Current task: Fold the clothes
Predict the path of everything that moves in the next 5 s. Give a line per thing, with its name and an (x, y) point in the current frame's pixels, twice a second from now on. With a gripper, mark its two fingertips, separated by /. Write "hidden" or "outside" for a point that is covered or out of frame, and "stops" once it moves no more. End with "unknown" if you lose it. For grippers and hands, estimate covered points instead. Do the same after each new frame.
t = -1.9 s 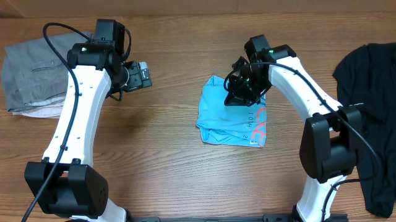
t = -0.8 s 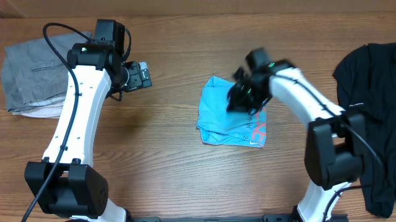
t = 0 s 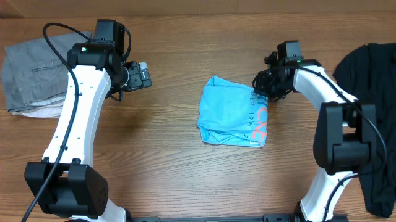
blue printed t-shirt: (232, 113) (235, 113) (235, 113) (233, 112) (233, 112) (233, 112) (233, 112) (232, 113) (230, 120) (195, 110) (187, 107)
robot's left gripper: (114, 92)/(145, 82) (114, 92)/(145, 82) (114, 92)/(145, 82) (114, 92)/(145, 82) (114, 92)/(145, 82) (114, 92)/(145, 82) (138, 78)/(147, 75) (221, 99)/(221, 99) (229, 124)/(229, 124) (179, 107)/(179, 107) (176, 88)/(176, 88)
robot's right gripper: (256, 91)/(256, 91) (259, 89)/(262, 89) (265, 116)/(265, 116) (259, 134)/(259, 134) (279, 100)/(286, 103) (290, 93)/(318, 107) stops

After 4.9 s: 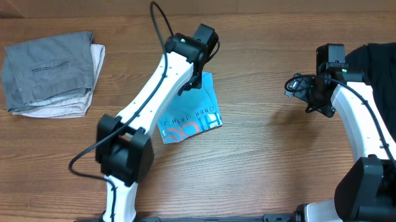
blue printed t-shirt: (187, 107) (187, 107) (187, 107) (187, 107) (187, 107) (187, 107) (187, 106) (179, 102) (160, 93) (137, 83) (105, 66)
robot's left gripper: (176, 84)/(177, 84) (173, 99)/(173, 99) (155, 112)/(159, 111) (155, 118)/(180, 110) (151, 108)/(173, 97) (152, 107)/(174, 98) (157, 109)/(172, 103) (163, 104)/(166, 104) (150, 82)/(152, 82) (127, 69)/(129, 70) (91, 45)/(93, 45)

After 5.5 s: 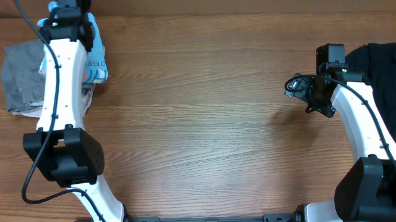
blue printed t-shirt: (73, 49) (66, 57) (58, 65) (54, 70) stops
robot's left gripper: (63, 37)/(65, 37) (31, 47)/(34, 47) (31, 64)/(34, 63) outside/(18, 63) (29, 72)/(33, 68) (39, 85)/(41, 83) (50, 48)/(50, 48) (99, 64)/(99, 64) (110, 76)/(110, 76) (93, 48)/(93, 48) (31, 58)/(31, 57)

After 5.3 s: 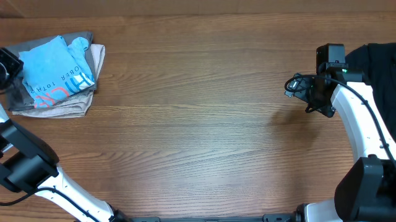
robot's left gripper: (21, 63)/(21, 63) (27, 81)/(27, 81) (31, 50)/(33, 47) (119, 29)/(146, 19) (139, 30)/(167, 23) stops
robot's right gripper: (290, 93)/(318, 107) (290, 93)/(318, 107) (290, 93)/(318, 107) (290, 93)/(318, 107) (290, 93)/(318, 107) (290, 93)/(318, 107) (290, 93)/(318, 107) (299, 83)/(328, 98) (335, 85)/(370, 103) (343, 132)/(381, 140) (333, 159)/(369, 161)

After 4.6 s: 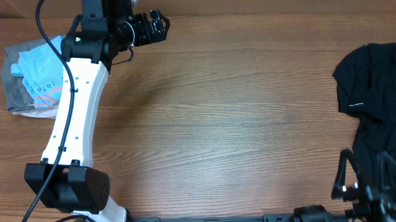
robot's right gripper: (344, 146)/(382, 150) (329, 160)/(364, 162) (309, 134)/(338, 132) (307, 122)/(330, 115) (295, 120)/(317, 118) (287, 121)/(312, 124) (274, 129)/(306, 124) stops

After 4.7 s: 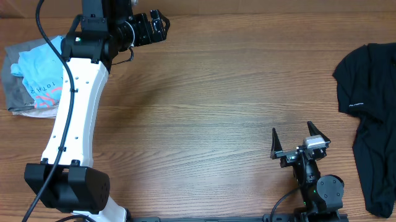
robot's left gripper: (139, 31)/(167, 23) (139, 31)/(167, 23) (133, 21)/(166, 16) (91, 35)/(136, 46) (35, 132)/(95, 175) (74, 183)/(120, 218) (94, 162)/(133, 177) (95, 126)/(131, 131) (109, 124)/(140, 125) (108, 132)/(138, 129) (106, 131)/(138, 130)

